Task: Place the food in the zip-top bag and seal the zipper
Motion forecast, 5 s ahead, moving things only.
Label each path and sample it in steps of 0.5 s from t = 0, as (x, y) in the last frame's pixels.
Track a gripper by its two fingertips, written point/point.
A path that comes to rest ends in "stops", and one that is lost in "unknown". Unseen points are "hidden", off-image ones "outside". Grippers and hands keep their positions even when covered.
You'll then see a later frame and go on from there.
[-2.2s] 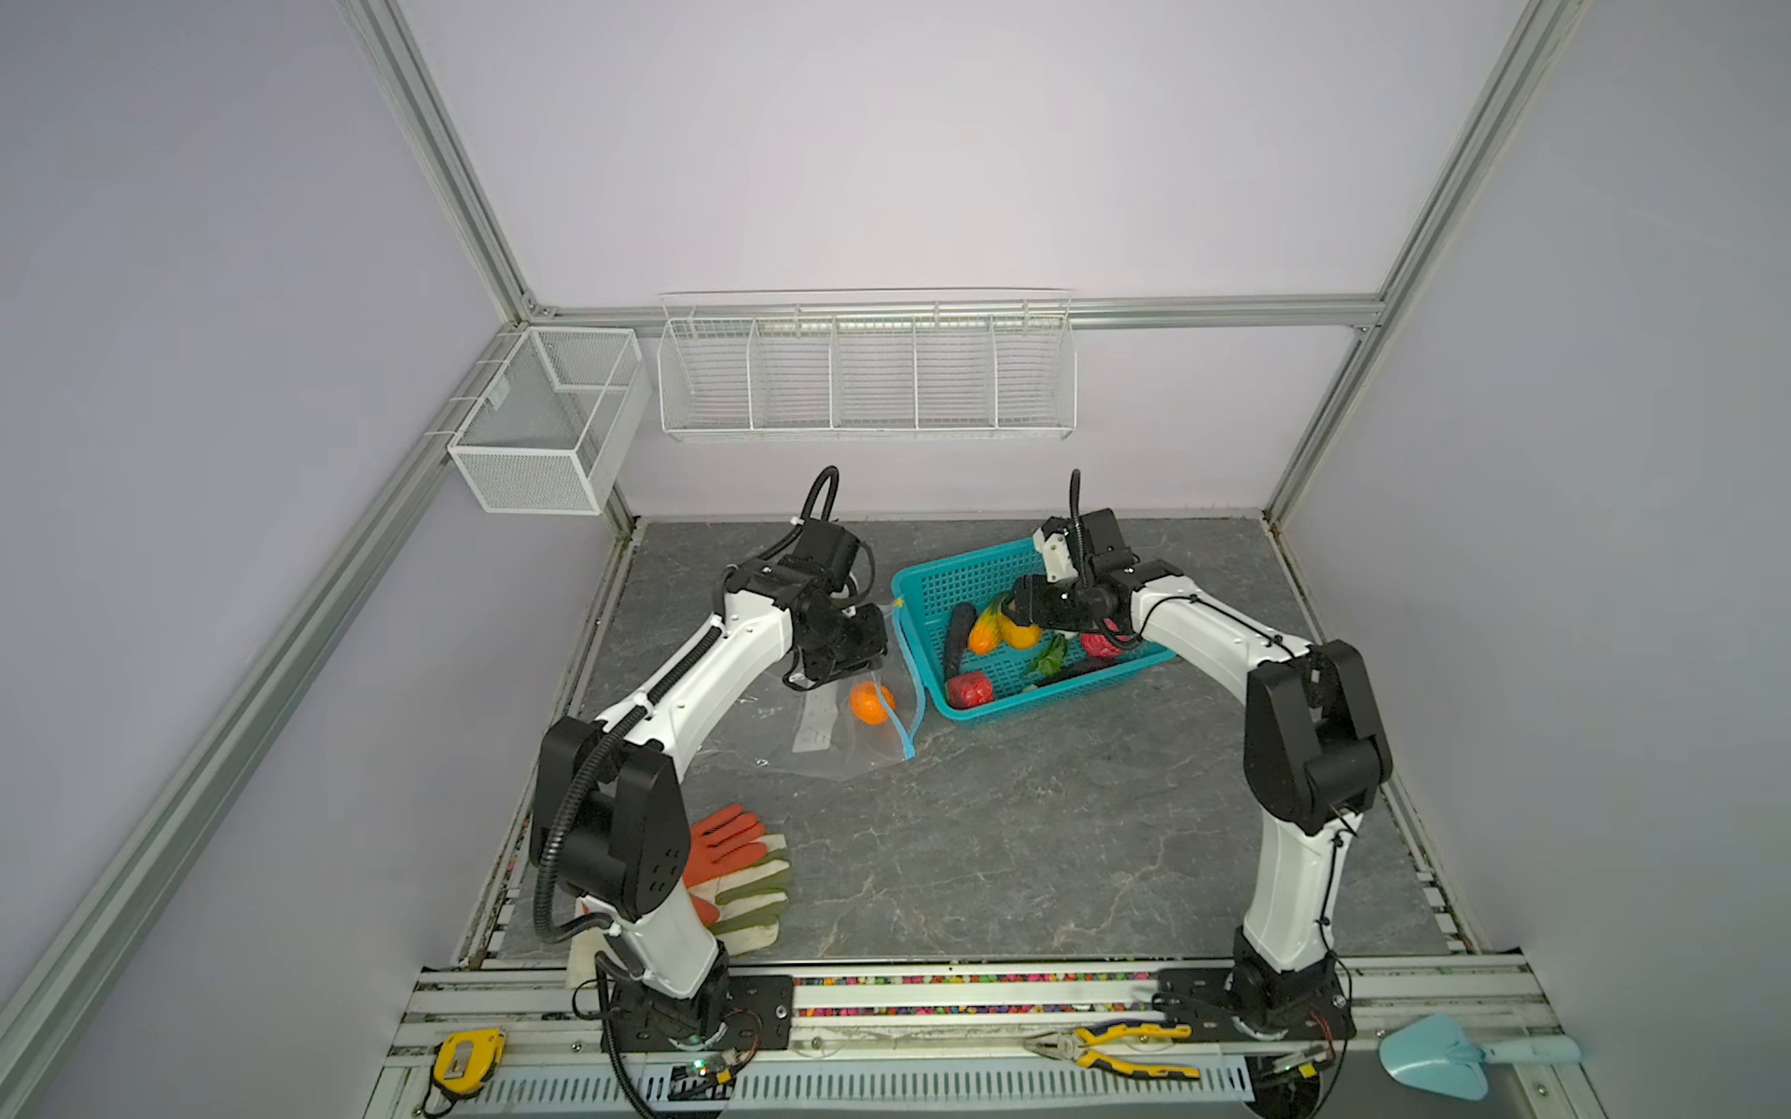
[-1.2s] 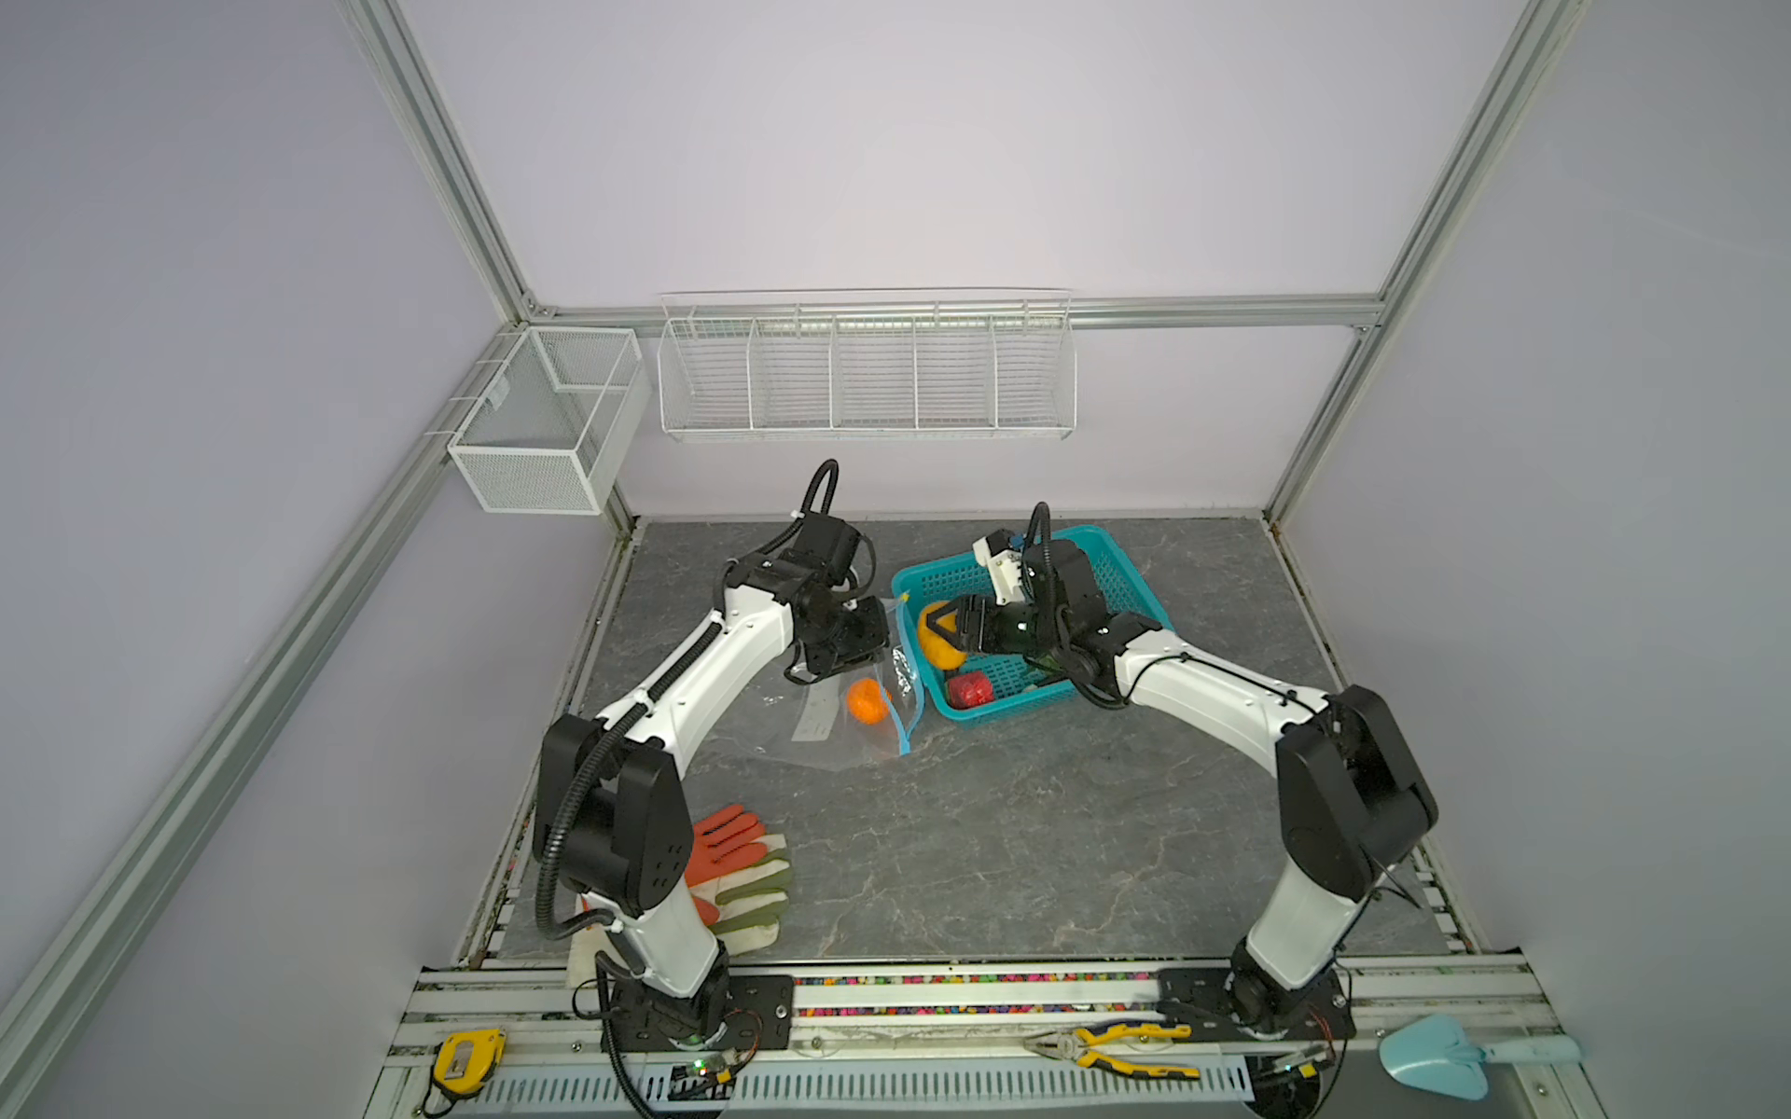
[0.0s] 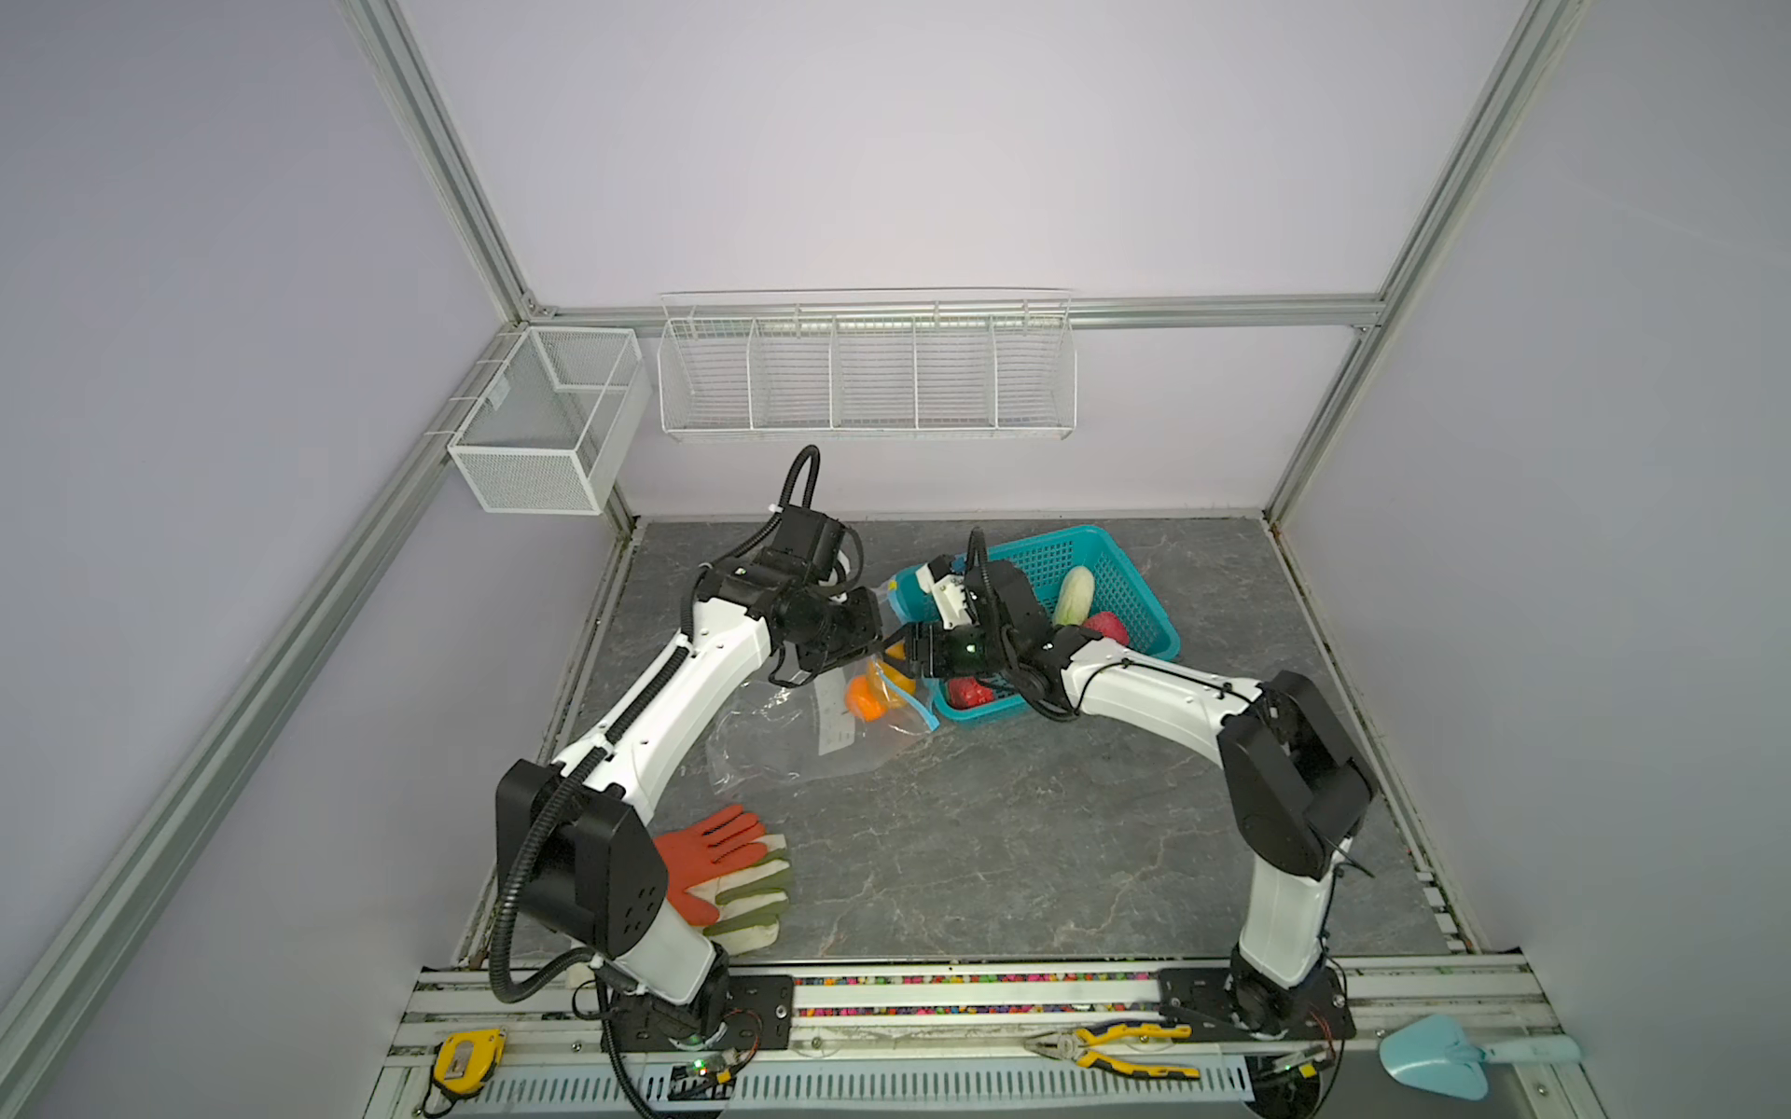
orange: (865, 697) (832, 709) (816, 716) (798, 722) (769, 725) stops
yellow-brown potato: (895, 671) (864, 696) (851, 704) (836, 714) (814, 725) stops
green-orange papaya: hidden hidden hidden hidden (982, 632) (982, 632) (986, 632) (997, 635) (1003, 635) (1014, 632) (1023, 623)
robot's right gripper: (876, 651)/(905, 652) (874, 653)/(906, 654) (881, 651)/(915, 650) (949, 621)/(988, 618) (974, 631)/(1016, 628) (975, 619)/(1019, 618) (978, 616)/(1018, 616) (985, 621)/(1025, 622) (987, 620)/(1024, 623) (999, 620)/(1029, 624) (1005, 615)/(1032, 618)

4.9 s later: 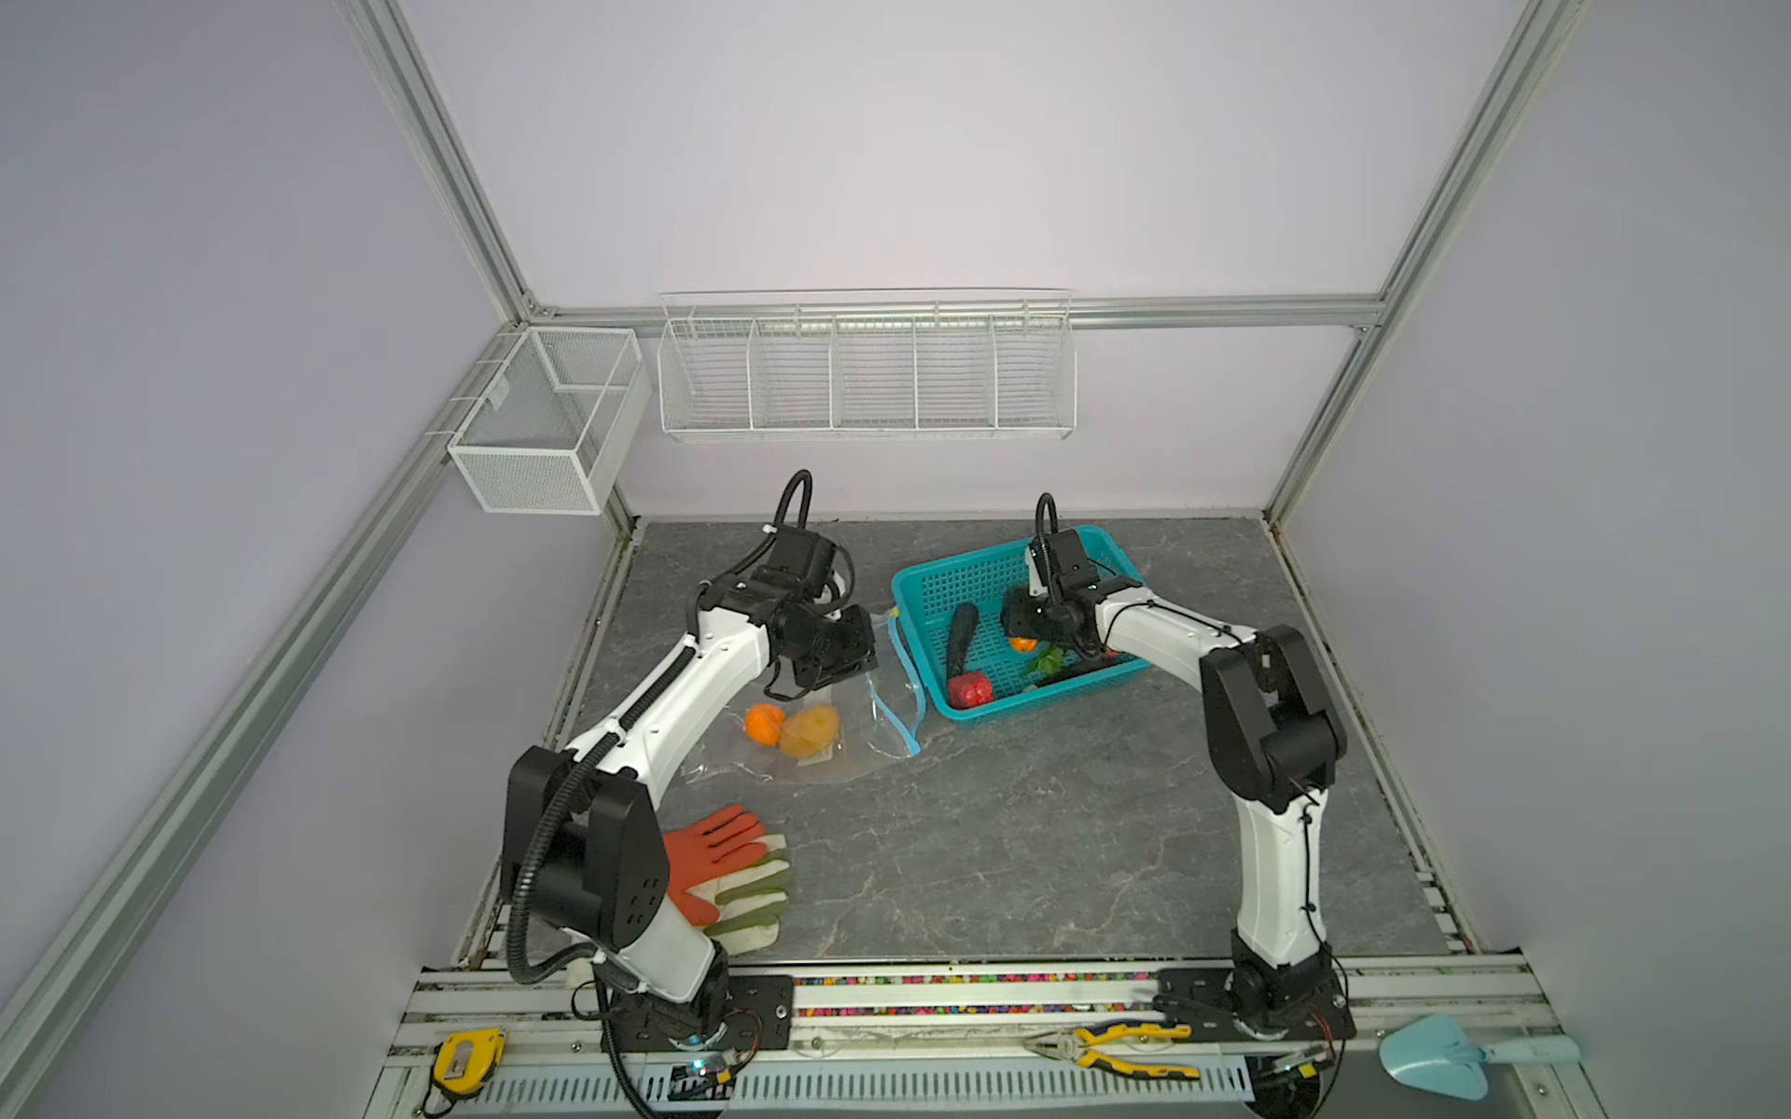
green-orange papaya: (1021, 627) (1030, 610) (979, 652) (949, 663) (918, 674) (907, 677) (902, 684) (890, 694) (876, 711) (865, 719) (859, 719)
robot's right gripper: (1003, 617)/(1030, 620) (1009, 607)/(1034, 607) (962, 657)/(980, 650) (919, 680)/(934, 668) (898, 683)/(913, 673) (879, 681)/(895, 669) (869, 681)/(889, 671) (865, 675)/(894, 663) (886, 665)/(921, 650) (951, 624)/(990, 616) (951, 616)/(992, 613)

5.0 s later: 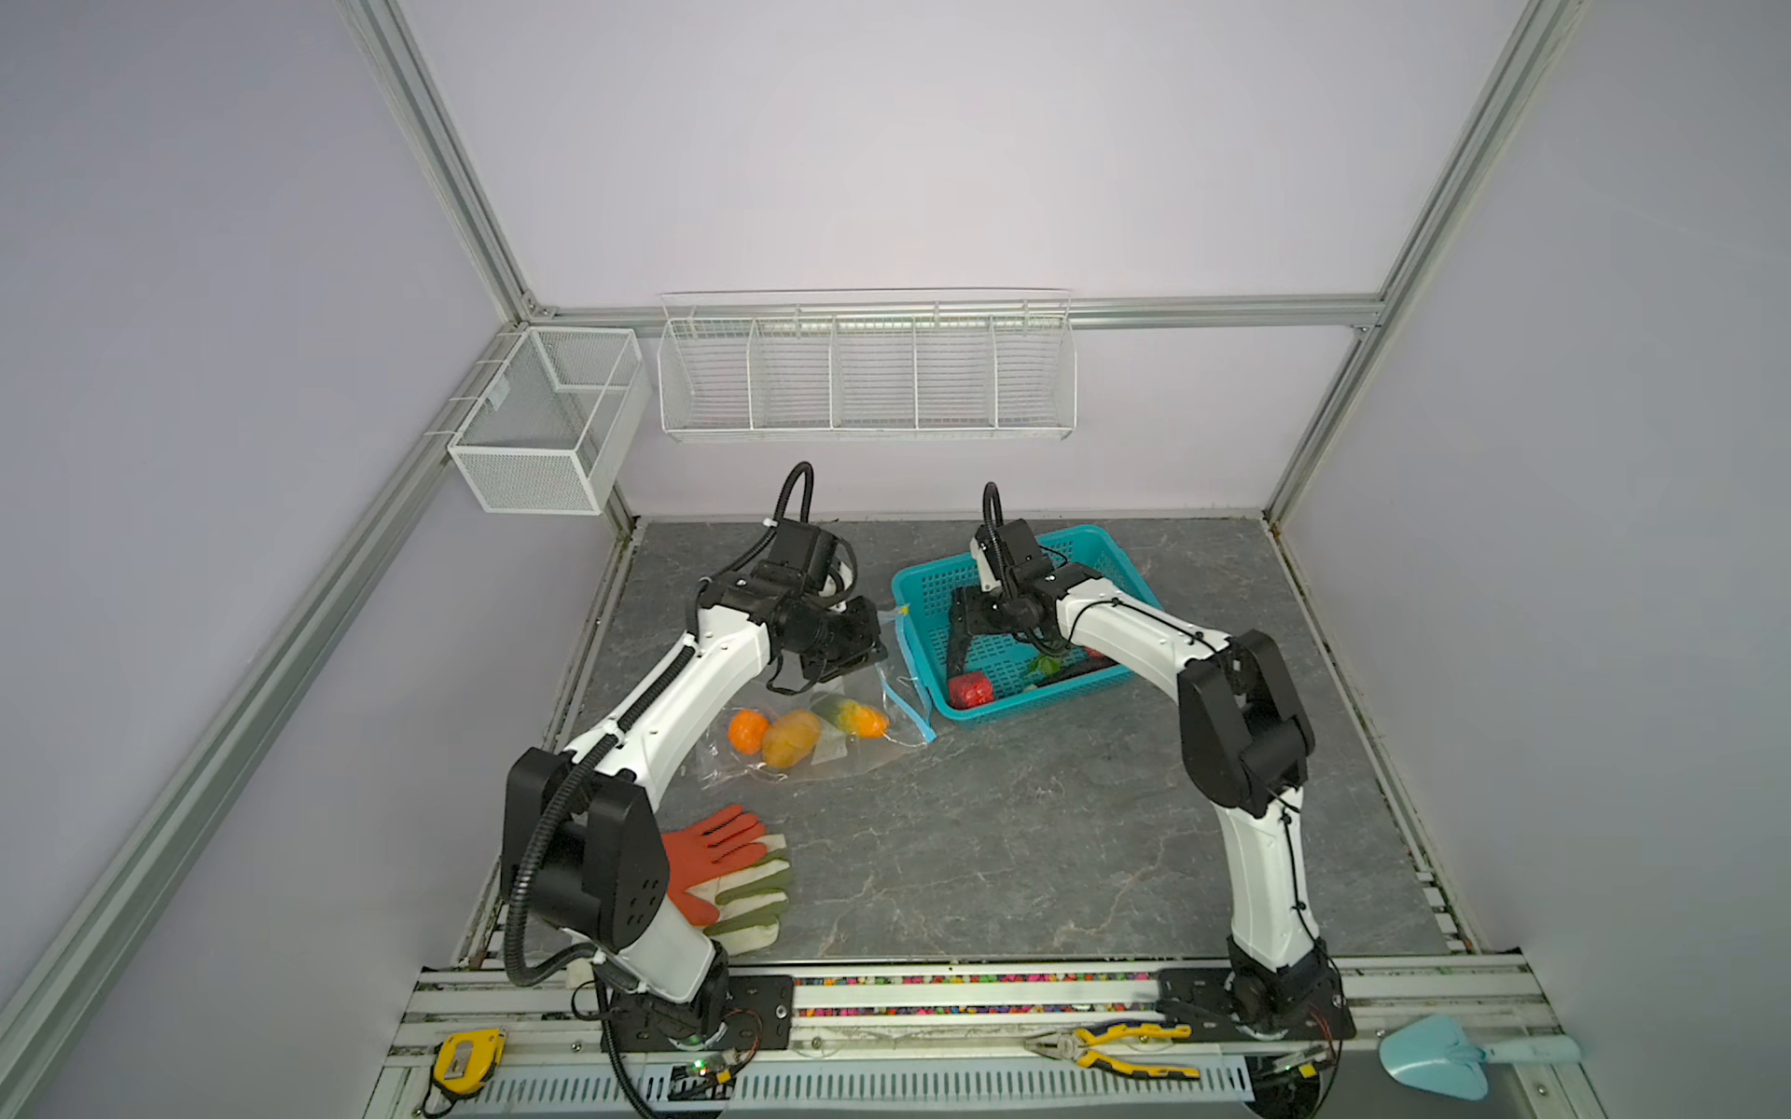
dark purple eggplant: (960, 641) (960, 641) (962, 636) (970, 630) (979, 622) (988, 613) (994, 609) (990, 600) (980, 595) (971, 594) (953, 595)
robot's right gripper: (951, 616)/(992, 613) (950, 620)/(986, 620) (951, 620)/(981, 621) (959, 619)/(984, 621) (968, 591)/(994, 594) (980, 585)/(1005, 589) (989, 570)/(1011, 577) (1009, 561)/(1025, 573) (987, 565)/(1000, 578) (987, 565)/(1000, 578) (979, 553)/(991, 567)

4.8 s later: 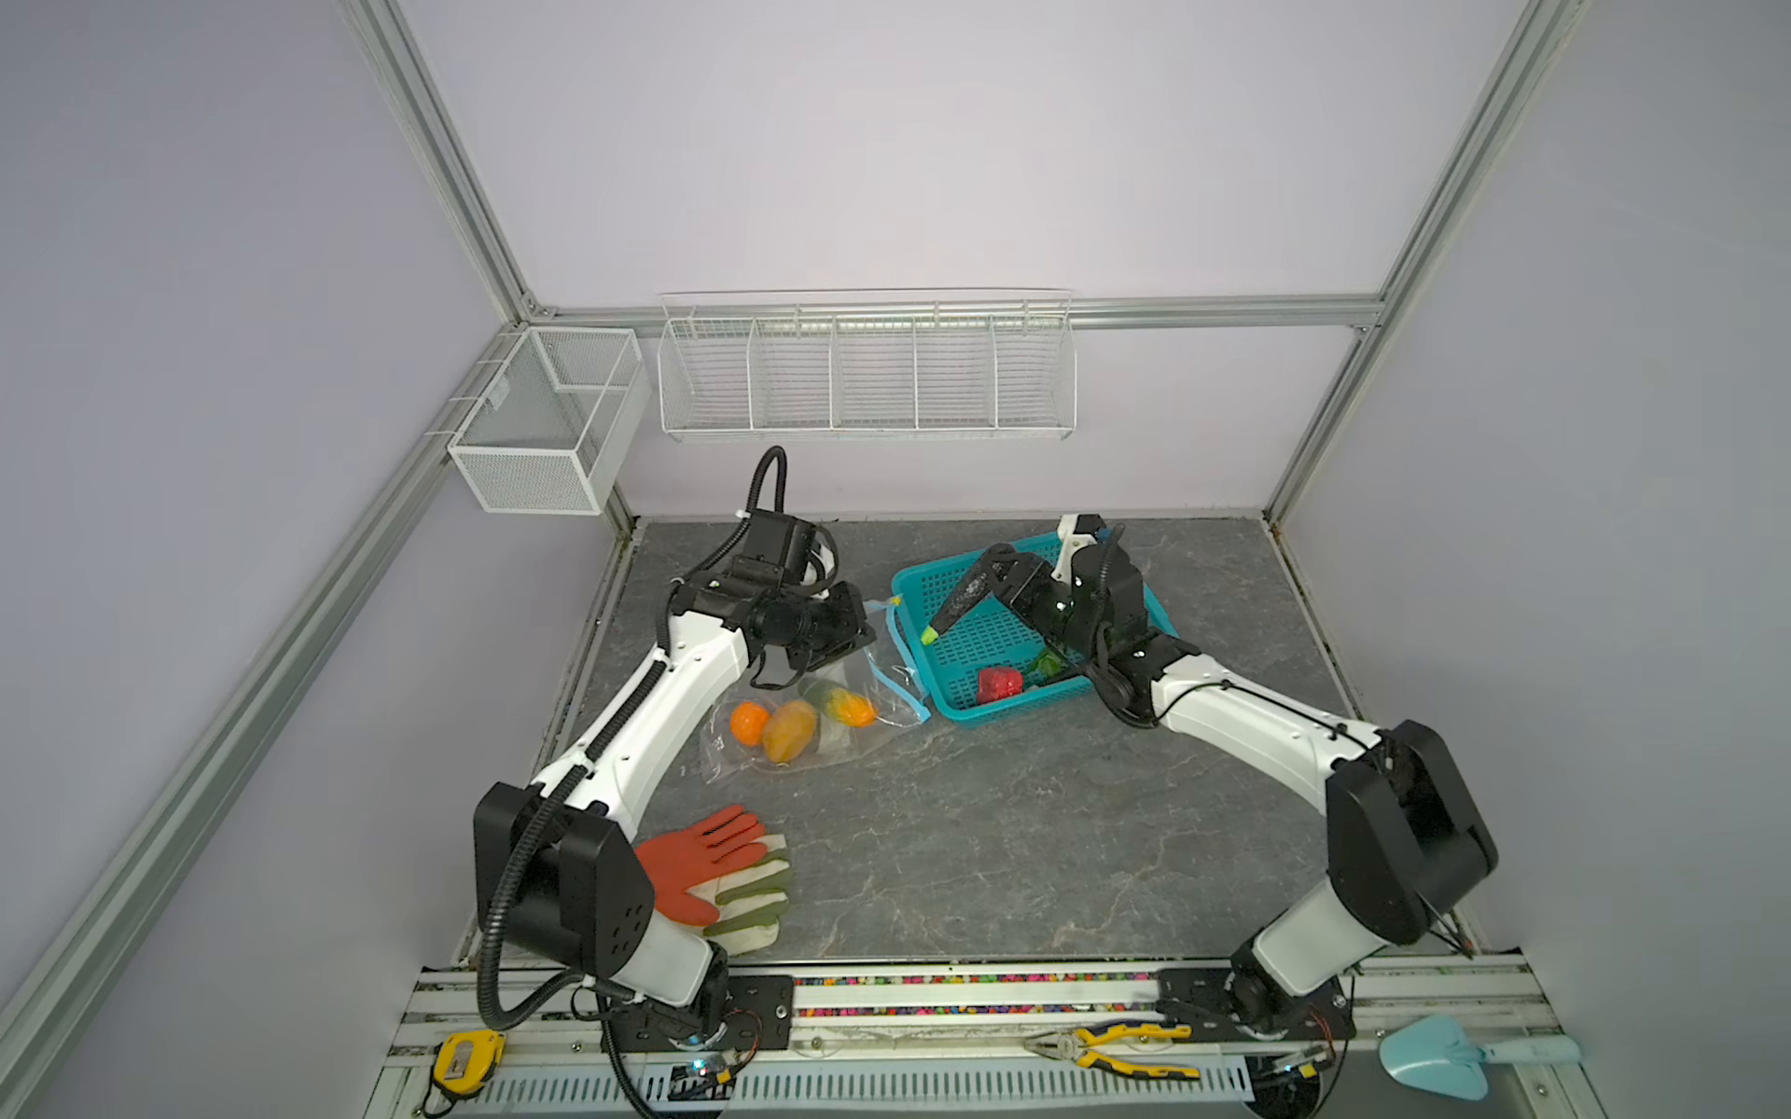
orange: (750, 722) (752, 718) (753, 714) (753, 711) (758, 697) (764, 680) stops
green-orange papaya: (848, 705) (848, 705) (848, 705) (848, 705) (842, 702) (823, 694) (819, 694) stops
dark purple eggplant: (966, 593) (933, 597) (905, 613) (882, 641) (865, 663) (854, 680) (845, 692) (836, 704) (826, 715) (814, 723) (809, 727)
robot's right gripper: (984, 560)/(997, 574) (955, 558)/(969, 571) (909, 583)/(925, 595) (888, 613)/(906, 625) (875, 639)/(893, 651) (867, 653)/(887, 665) (915, 619)/(943, 627) (1011, 582)/(1045, 589) (1048, 588)/(1082, 595) stops

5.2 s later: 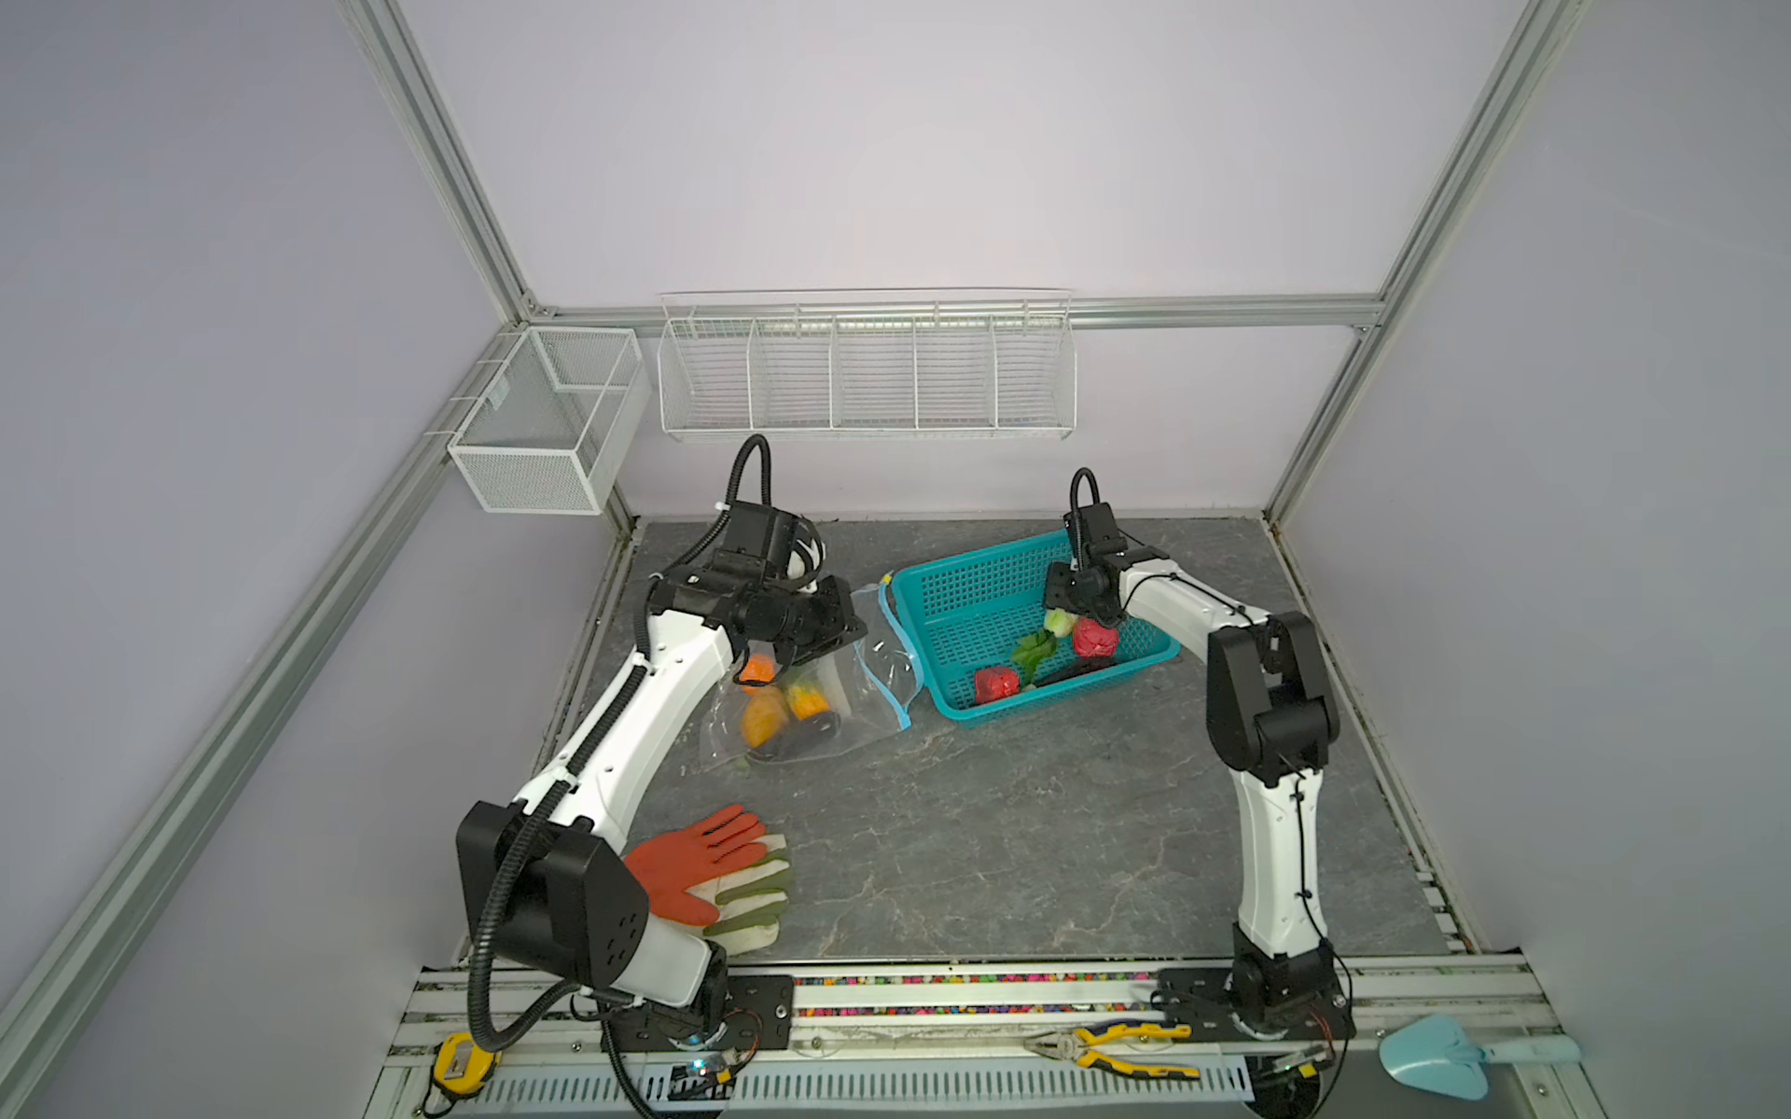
white radish with green leaves: (1055, 624) (1034, 619) (1027, 620) (1026, 624) (1023, 625) (1027, 616) (1030, 607) (1027, 601) (982, 615) (950, 650) (935, 665)
robot's right gripper: (1049, 593)/(1084, 600) (1039, 592)/(1076, 600) (1029, 591)/(1068, 603) (1024, 596)/(1066, 611) (1026, 599)/(1055, 610) (1031, 575)/(1055, 587) (1029, 558)/(1051, 568) (1006, 564)/(1028, 562) (952, 591)/(966, 576) (909, 635)/(920, 619) (889, 650)/(898, 633)

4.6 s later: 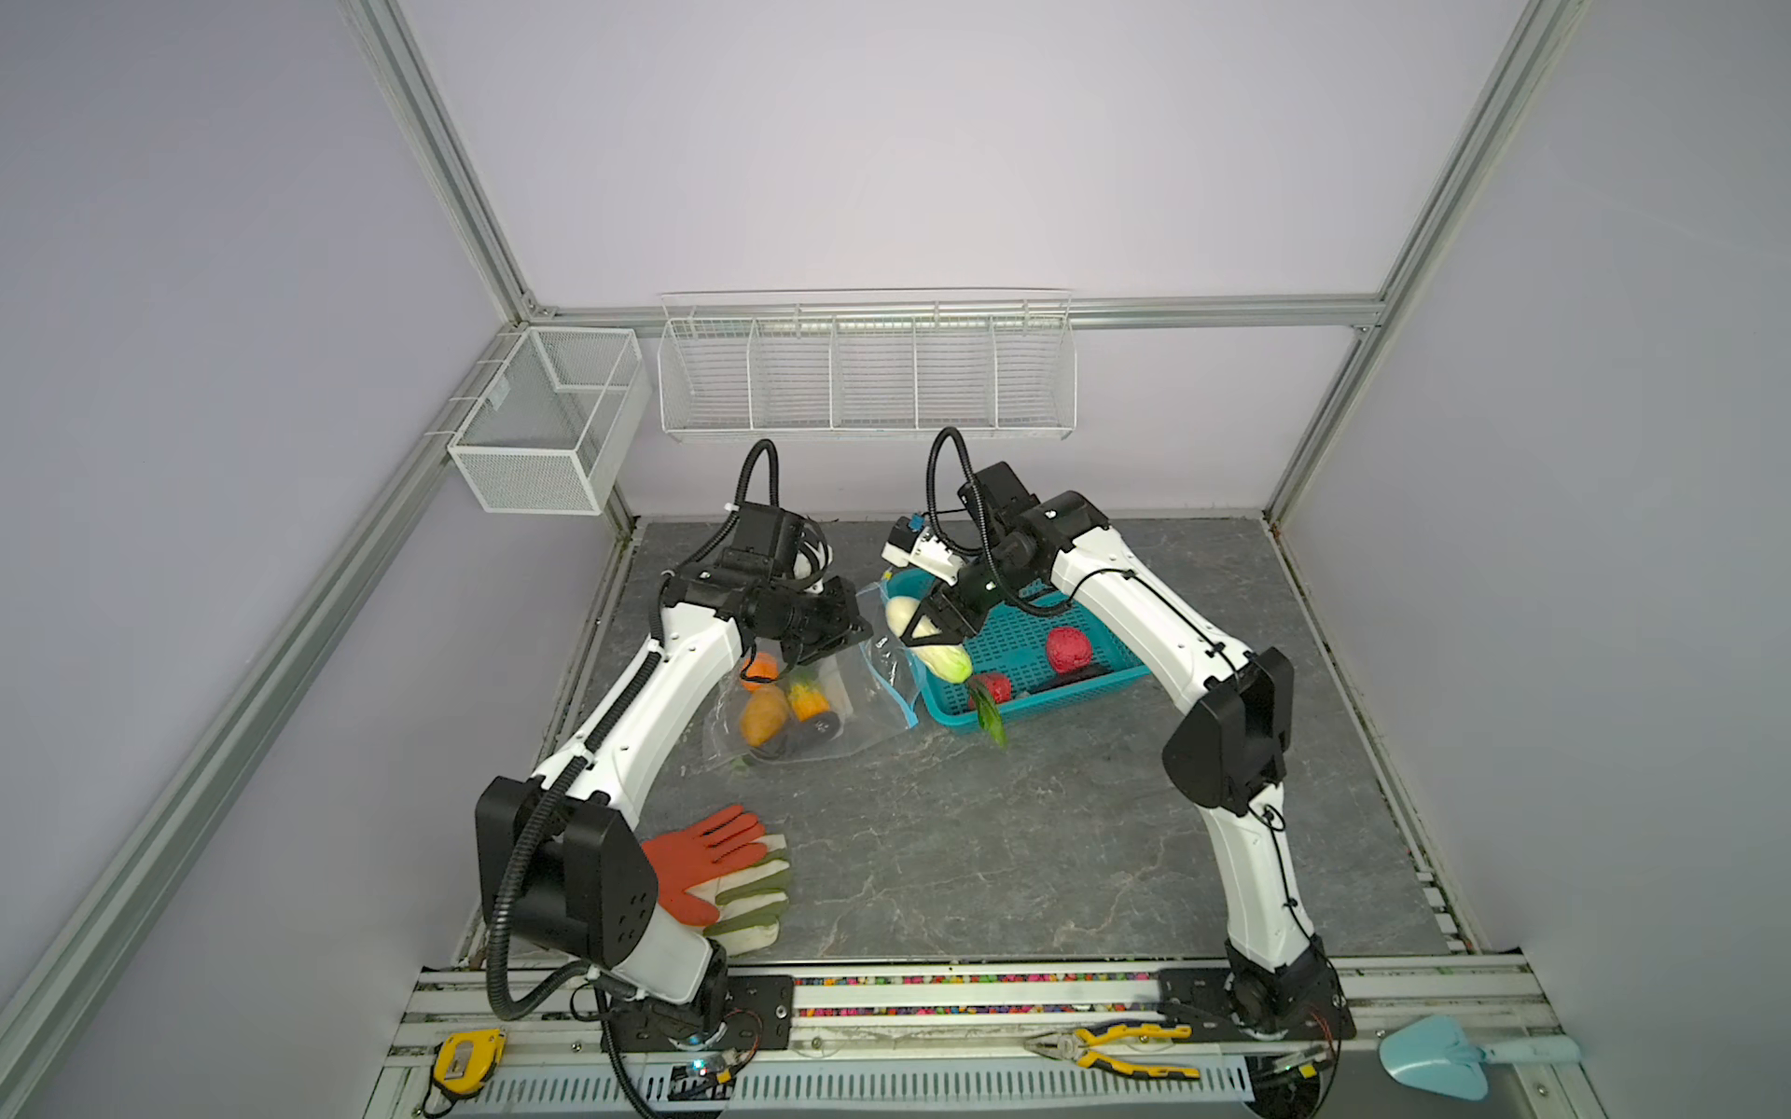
robot's right gripper: (906, 642)/(916, 625) (887, 650)/(896, 633) (882, 665)/(892, 649) (876, 666)/(889, 650) (874, 669)/(892, 647) (875, 667)/(887, 653) (892, 649)/(903, 637) (887, 631)/(899, 624) (879, 656)/(892, 651) (869, 662)/(885, 659) (865, 659)/(889, 657)

